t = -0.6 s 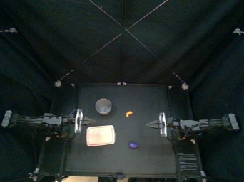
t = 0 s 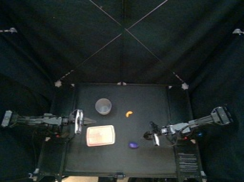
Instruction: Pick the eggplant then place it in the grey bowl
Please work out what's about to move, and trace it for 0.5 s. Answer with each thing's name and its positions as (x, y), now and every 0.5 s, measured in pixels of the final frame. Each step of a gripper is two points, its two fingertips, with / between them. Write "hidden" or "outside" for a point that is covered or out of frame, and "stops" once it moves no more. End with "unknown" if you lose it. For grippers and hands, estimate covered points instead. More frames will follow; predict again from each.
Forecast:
right gripper: (143, 138)/(143, 136) (135, 144)/(134, 140)

